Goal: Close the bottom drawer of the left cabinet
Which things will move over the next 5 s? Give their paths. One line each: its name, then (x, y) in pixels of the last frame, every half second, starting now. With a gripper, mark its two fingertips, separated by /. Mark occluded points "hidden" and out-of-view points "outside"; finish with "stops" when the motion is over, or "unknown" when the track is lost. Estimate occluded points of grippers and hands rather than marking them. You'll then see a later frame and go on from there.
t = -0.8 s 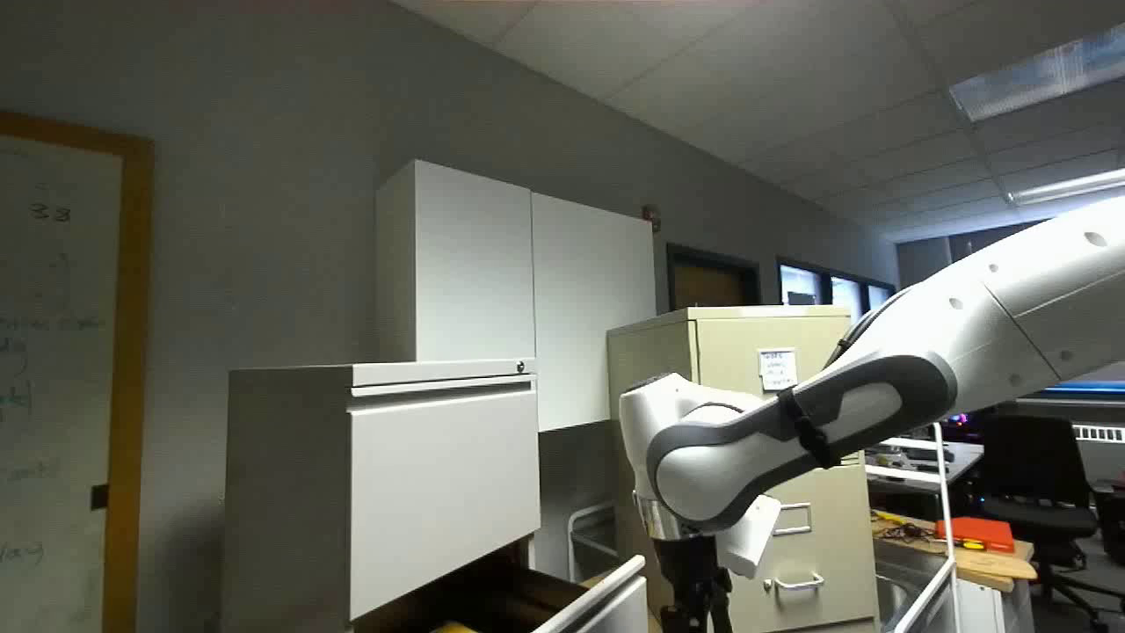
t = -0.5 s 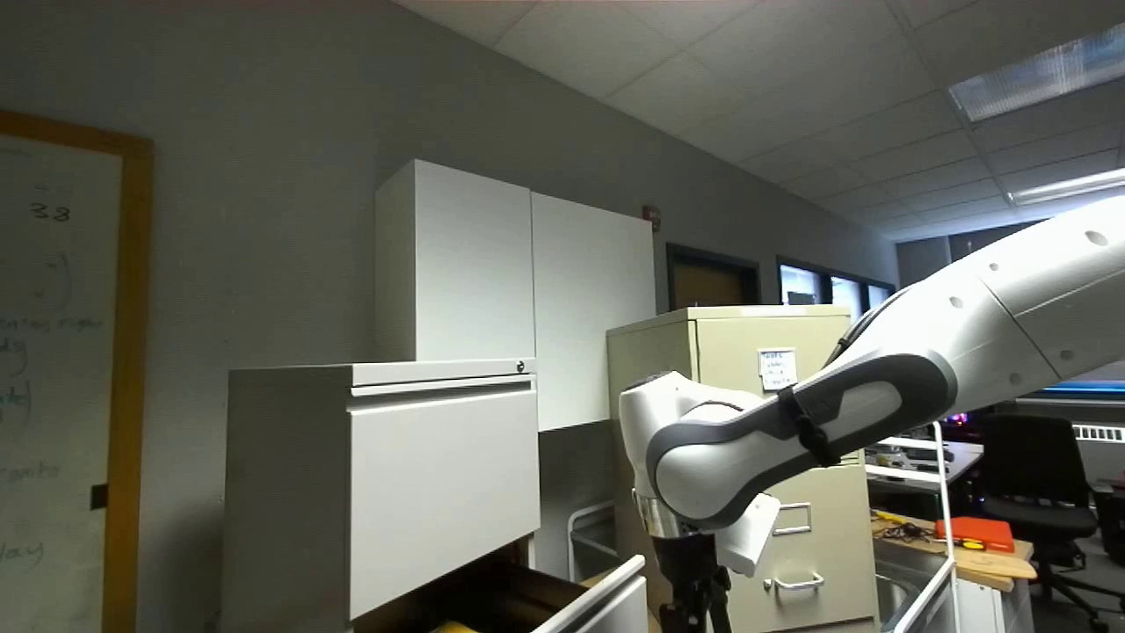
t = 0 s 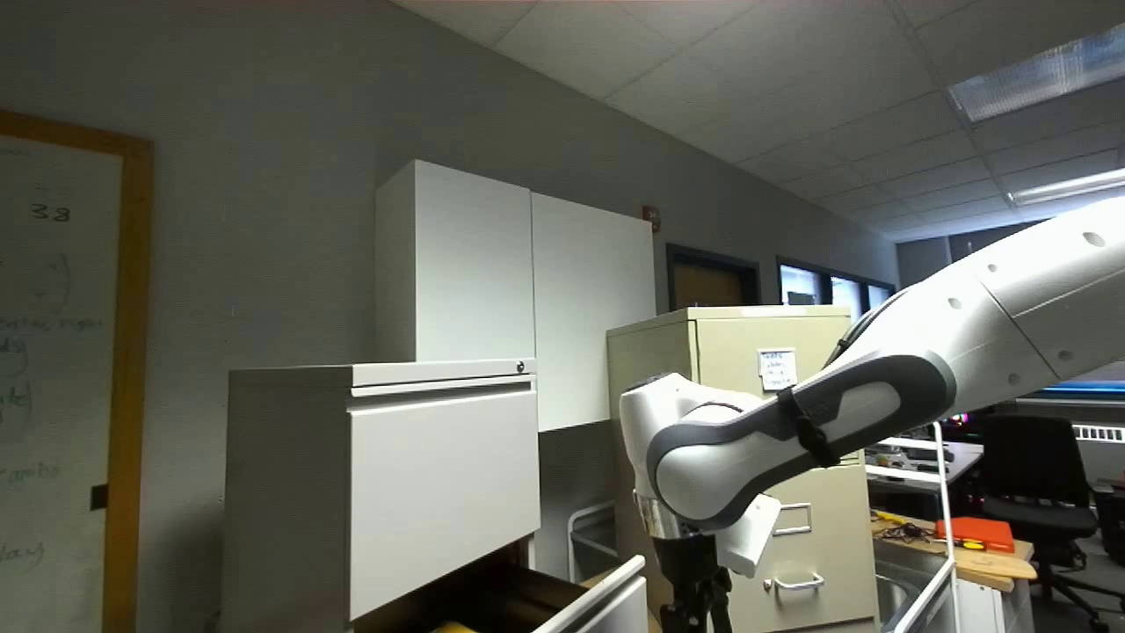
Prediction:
light gray cabinet drawer: (541, 603) (541, 603) (541, 603) (541, 603) (541, 603) (538, 603) (527, 602) (516, 601) stops
gripper: (724, 631)/outside outside outside (620, 615)/(619, 615) (590, 620)/(590, 620) outside (551, 628)/(550, 628) (494, 603)/(494, 603) (451, 580)/(451, 580) (505, 562)/(504, 562) (570, 572)/(569, 572)

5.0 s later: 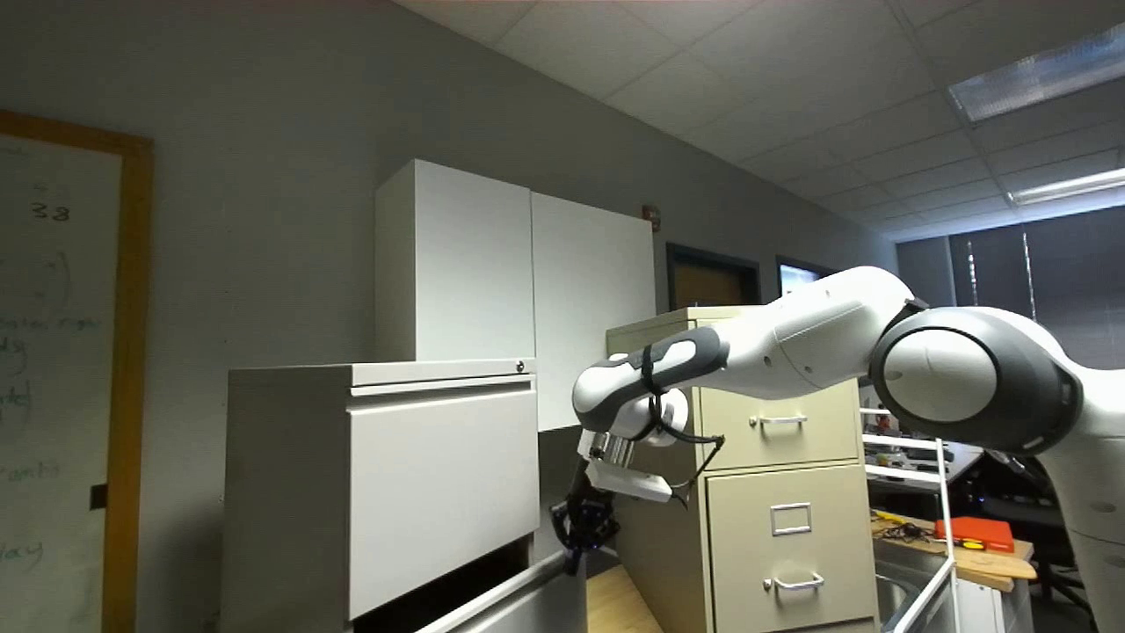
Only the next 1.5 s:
light gray cabinet drawer: (515, 601) (510, 601) (499, 602) (478, 605)
gripper: (570, 572)/(569, 572) outside outside outside

